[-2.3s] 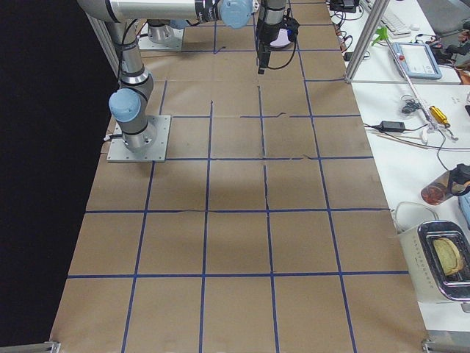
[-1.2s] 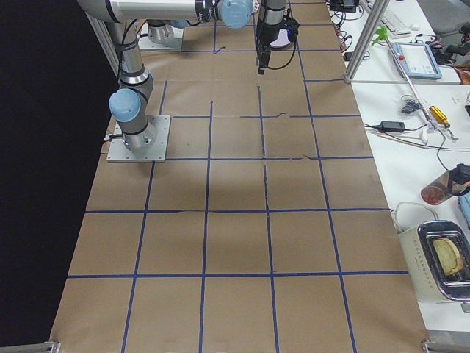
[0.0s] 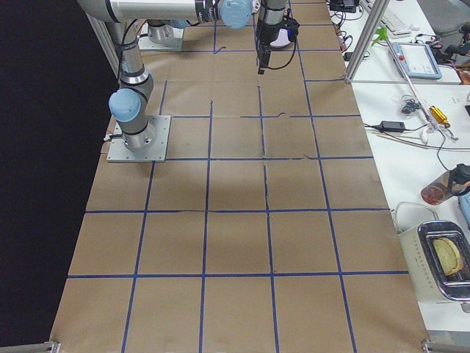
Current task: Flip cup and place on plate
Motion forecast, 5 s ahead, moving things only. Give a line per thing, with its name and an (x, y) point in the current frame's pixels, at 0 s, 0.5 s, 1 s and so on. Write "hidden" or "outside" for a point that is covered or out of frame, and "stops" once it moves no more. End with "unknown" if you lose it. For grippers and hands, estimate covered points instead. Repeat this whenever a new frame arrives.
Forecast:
white cup: (255, 6) hidden hidden hidden hidden hidden hidden (280, 34) stops

